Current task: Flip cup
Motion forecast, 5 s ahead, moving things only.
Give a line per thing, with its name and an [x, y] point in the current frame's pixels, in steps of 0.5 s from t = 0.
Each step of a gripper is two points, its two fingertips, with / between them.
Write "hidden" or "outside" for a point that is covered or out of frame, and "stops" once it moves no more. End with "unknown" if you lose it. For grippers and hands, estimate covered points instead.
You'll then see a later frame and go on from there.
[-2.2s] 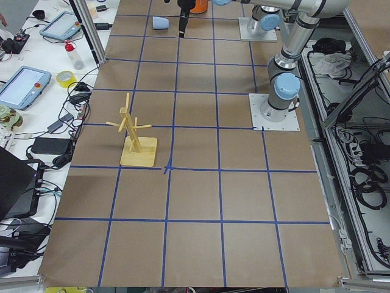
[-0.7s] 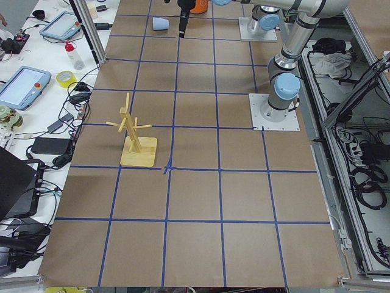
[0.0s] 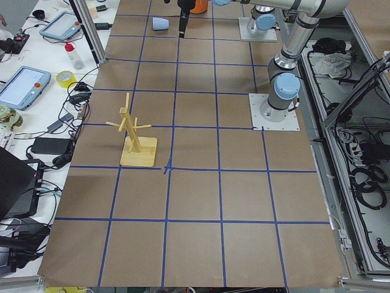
light blue cup: [160, 24] [160, 24] [160, 24] [160, 25] [159, 31] [159, 37] [164, 51] [166, 57] [168, 61] [169, 66] [169, 67]
robot's right gripper: outside [160, 15]/[162, 7] [158, 27]/[159, 19] [159, 30]/[159, 23] [158, 29]/[156, 23] [165, 42]/[157, 37] [170, 55]/[158, 52] [175, 63]/[164, 62] [177, 64]/[165, 63] [177, 60]/[163, 59] [177, 37]/[162, 33]

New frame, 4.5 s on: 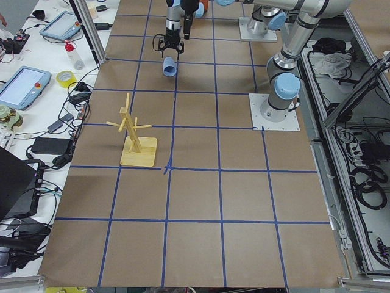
robot's left gripper: [186, 40]/[188, 27] [185, 43]/[187, 29] [176, 63]/[178, 47] [170, 70]/[171, 54] [165, 68]/[166, 52] [167, 69]/[167, 54] [170, 70]/[170, 56] [171, 69]/[171, 56] [169, 64]/[169, 58] [168, 60]/[168, 59] [160, 57]/[160, 57]
robot's right gripper: [177, 60]/[163, 58] [177, 35]/[162, 31] [180, 5]/outside outside outside outside outside stops

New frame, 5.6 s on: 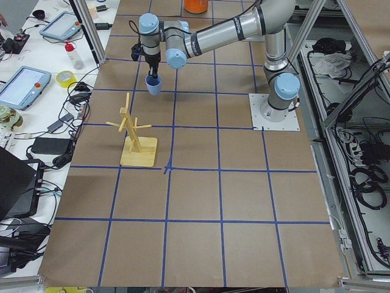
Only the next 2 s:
light blue cup: [154, 85] [150, 91] [147, 97] [145, 100] [145, 100]
robot's left gripper: [155, 79]/[155, 78] [147, 86]/[147, 86] [148, 91]/[149, 90] [148, 90]/[152, 82] [157, 67]/[162, 57]

